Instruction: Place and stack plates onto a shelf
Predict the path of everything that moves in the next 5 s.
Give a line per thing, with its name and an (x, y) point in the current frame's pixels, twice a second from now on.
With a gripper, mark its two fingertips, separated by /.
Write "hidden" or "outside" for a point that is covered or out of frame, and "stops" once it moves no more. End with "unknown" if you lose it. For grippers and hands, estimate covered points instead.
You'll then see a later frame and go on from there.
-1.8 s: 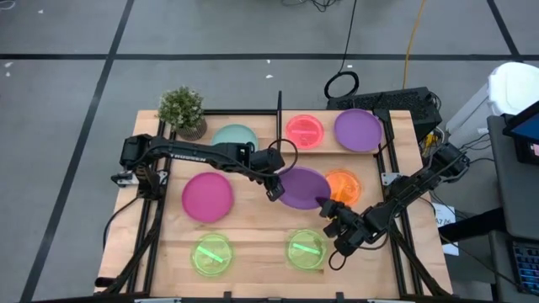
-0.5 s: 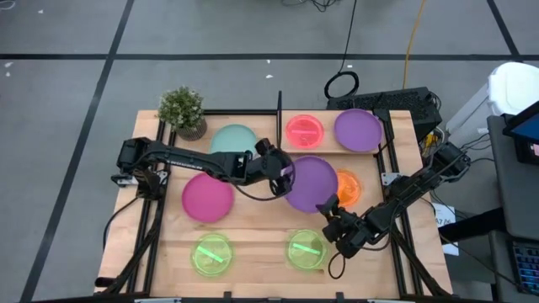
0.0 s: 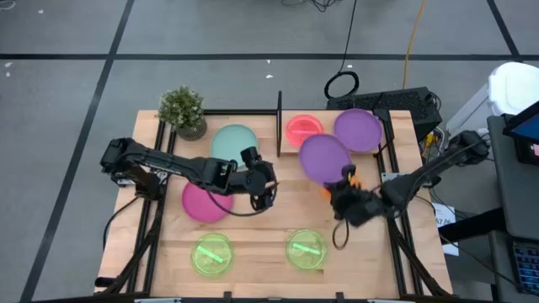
purple plate: (325, 159) (340, 129) (354, 122) (358, 124) (360, 125) (360, 127) (360, 128) (360, 127) (358, 131) stops
robot's left gripper: (273, 164)/(278, 182) (263, 185)/(268, 202) (265, 188)/(270, 205) (265, 189)/(270, 206) stops
robot's right gripper: (324, 181)/(324, 181) (330, 146)/(330, 146) (340, 135)/(340, 135) (344, 134)/(345, 133) (346, 135)/(346, 135) (347, 137)/(348, 135) (345, 142)/(347, 140) (348, 139)/(349, 138) (341, 144)/(341, 144) (348, 138)/(348, 138) (345, 138)/(345, 138)

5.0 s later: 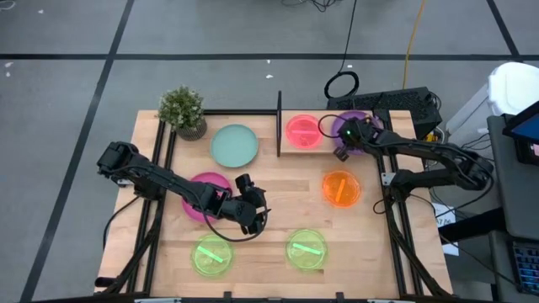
robot's left gripper: (266, 192)/(271, 209) (266, 192)/(271, 209) (266, 192)/(271, 209) (266, 192)/(271, 209) (266, 192)/(271, 209) (260, 191)/(265, 208) (246, 207)/(250, 224) (223, 242)/(225, 260) (195, 249)/(199, 262) (186, 250)/(194, 257) (183, 252)/(192, 257)
robot's right gripper: (345, 137)/(345, 137) (344, 134)/(344, 134) (348, 136)/(348, 136) (348, 138)/(348, 138) (346, 132)/(346, 132) (326, 147)/(326, 147) (320, 164)/(320, 164) (316, 169)/(316, 169) (316, 169)/(316, 169) (316, 168)/(316, 168) (315, 173)/(315, 173)

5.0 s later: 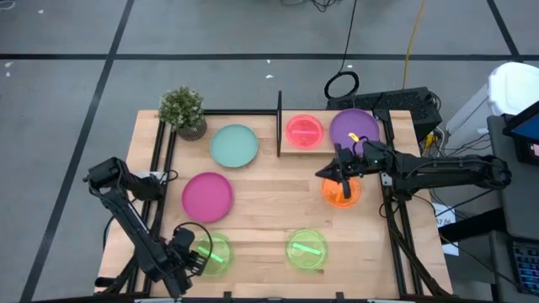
translucent green plate: (211, 254) (211, 254) (212, 256) (215, 255) (223, 244) (257, 201) (286, 149) (301, 121) (310, 117) stops
robot's left gripper: (183, 252)/(192, 257) (185, 254)/(195, 258) (191, 254)/(195, 256) (196, 248)/(198, 249) (203, 237)/(203, 237) (230, 191)/(231, 191) (266, 137)/(266, 137) (278, 110)/(278, 110) (295, 103)/(295, 103) (298, 103)/(298, 103) (295, 97)/(295, 97)
robot's right gripper: (315, 173)/(315, 173) (315, 174)/(315, 174) (315, 174)/(315, 174) (315, 174)/(315, 174) (315, 174)/(315, 174) (315, 173)/(315, 173) (315, 174)/(315, 174) (316, 171)/(316, 171) (322, 175)/(322, 175) (327, 174)/(327, 174) (327, 173)/(327, 173)

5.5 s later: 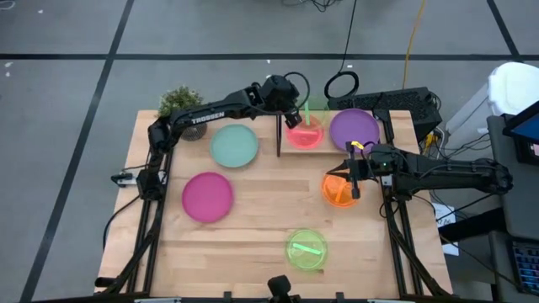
translucent green plate: (309, 114) (312, 127) (315, 140) (317, 150) (318, 155) (318, 155) (319, 155) (320, 156) (320, 151) (320, 148) (317, 124)
robot's left gripper: (296, 101)/(296, 101) (299, 109)/(299, 109) (299, 127)/(299, 127) (298, 141)/(298, 141) (299, 144)/(299, 144) (300, 144)/(300, 144) (299, 144)/(299, 144) (303, 144)/(303, 144) (302, 143)/(305, 146) (294, 133)/(304, 146) (266, 128)/(277, 145)
robot's right gripper: (327, 172)/(327, 172) (327, 172)/(327, 172) (329, 171)/(329, 171) (338, 150)/(339, 148) (336, 157)/(339, 150) (335, 155)/(336, 152) (336, 153)/(339, 146) (335, 153)/(336, 150) (335, 150)/(335, 150) (335, 150)/(335, 150) (333, 129)/(333, 129)

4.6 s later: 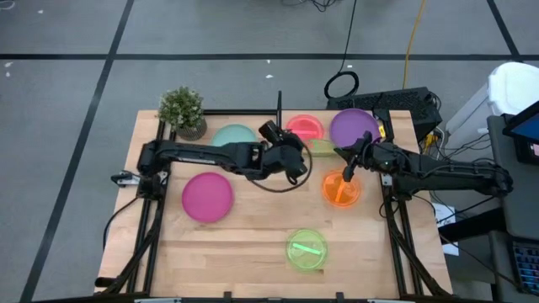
translucent green plate: (320, 147) (316, 118) (310, 116) (302, 135) (301, 141) (301, 141) (300, 138) (300, 134) stops
robot's left gripper: (291, 129)/(302, 144) (262, 131)/(272, 148) (258, 149)/(267, 165) (264, 161)/(273, 178) (264, 167)/(273, 184) (262, 169)/(271, 186) (262, 166)/(271, 182) (262, 164)/(271, 180) (261, 164)/(270, 180) (257, 164)/(266, 180) (242, 182)/(250, 197)
robot's right gripper: (335, 148)/(335, 148) (331, 124)/(331, 124) (320, 128)/(320, 128) (319, 131)/(320, 131) (317, 128)/(320, 128) (310, 160)/(311, 158) (305, 164)/(305, 164) (306, 152)/(306, 152) (307, 149)/(307, 149) (309, 150)/(309, 150) (325, 158)/(325, 158)

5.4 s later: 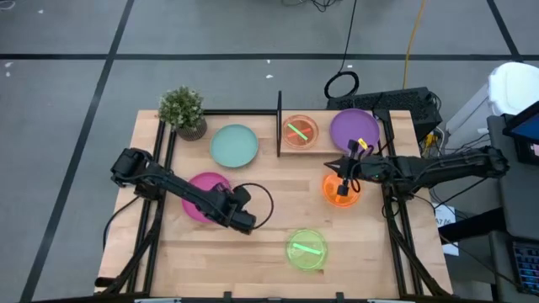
magenta plate: (207, 197) (207, 197) (207, 197) (206, 194) (224, 181) (258, 173) (280, 173) (281, 176) (283, 179) (284, 180) (288, 179)
robot's left gripper: (233, 198)/(243, 211) (219, 207)/(231, 218) (214, 217)/(221, 224) (215, 215)/(216, 216) (229, 204)/(229, 204) (248, 197)/(248, 198) (260, 190)/(260, 190) (260, 191)/(259, 192) (260, 192)/(259, 192) (264, 190)/(263, 191) (267, 190)/(265, 190)
robot's right gripper: (325, 163)/(325, 163) (324, 164)/(324, 164) (324, 164)/(324, 164) (324, 163)/(324, 163) (324, 163)/(324, 163) (319, 168)/(319, 168) (312, 184)/(312, 183) (312, 187)/(311, 182) (307, 188)/(306, 186) (306, 190)/(305, 189) (304, 191)/(304, 190)

